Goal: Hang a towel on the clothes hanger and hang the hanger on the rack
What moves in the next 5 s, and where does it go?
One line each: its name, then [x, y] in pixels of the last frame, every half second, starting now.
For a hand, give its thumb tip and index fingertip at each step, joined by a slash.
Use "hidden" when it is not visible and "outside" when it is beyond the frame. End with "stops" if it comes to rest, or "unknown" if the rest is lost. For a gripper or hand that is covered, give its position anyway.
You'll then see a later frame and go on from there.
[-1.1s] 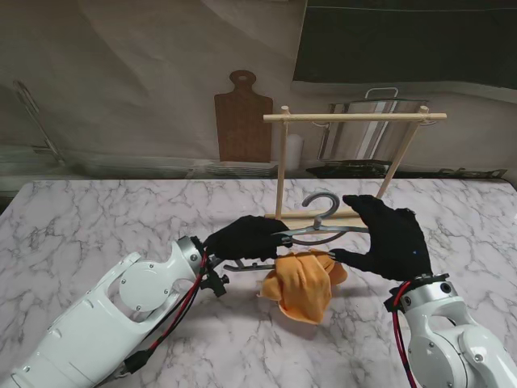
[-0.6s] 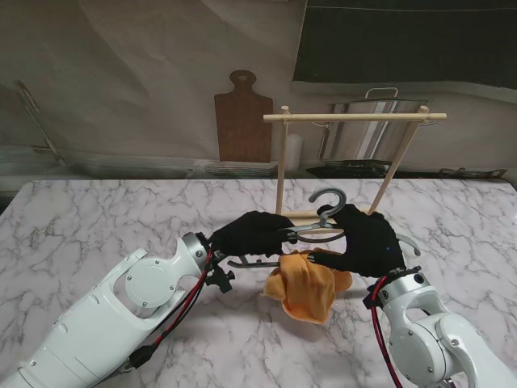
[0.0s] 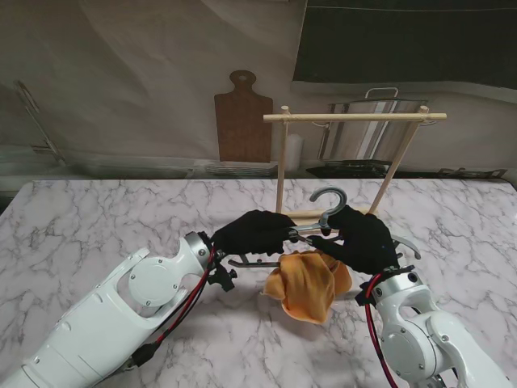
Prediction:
grey plastic clothes hanger: [321, 238] [318, 247] [322, 246] [339, 241] [376, 226] [392, 198] [388, 181] [383, 163] [377, 154] [364, 156] [350, 155]
orange towel: [308, 284] [305, 298] [306, 288] [322, 281] [355, 263] [373, 239] [367, 226] [360, 210] [355, 201] [339, 206] [330, 198]
left robot hand: [296, 234]/[296, 226] [299, 232]/[301, 226] [297, 221]/[306, 217] [279, 204]/[287, 195] [238, 198]/[244, 189] [223, 208]/[227, 201] [218, 209]/[222, 204] stops
right robot hand: [307, 240]/[327, 219] [306, 242]/[326, 228] [309, 242]/[326, 231] [329, 234]/[344, 225] [366, 217]/[380, 208] [379, 189]/[393, 180] [375, 174]/[389, 164] [370, 156]/[385, 147] [364, 146]/[378, 137] [347, 151]/[359, 142] [337, 161]/[356, 148]

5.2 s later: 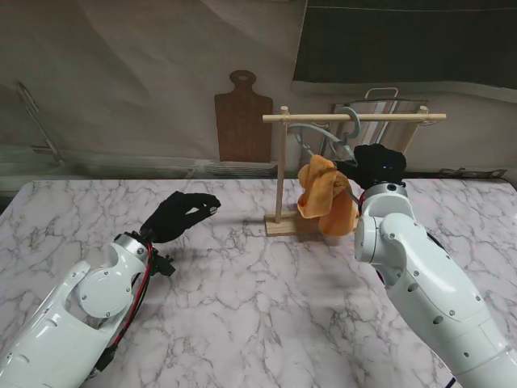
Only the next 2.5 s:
left robot hand: [216, 209]/[220, 205] [214, 205]/[217, 198] [211, 197]/[213, 184] [214, 192]/[217, 176] [215, 200]/[219, 188] [221, 210]/[224, 202]
right robot hand: [334, 164]/[355, 150] [355, 162]/[377, 145] [396, 154]/[420, 134] [327, 190]/[344, 162] [283, 219]/[291, 197] [286, 220]/[290, 203]

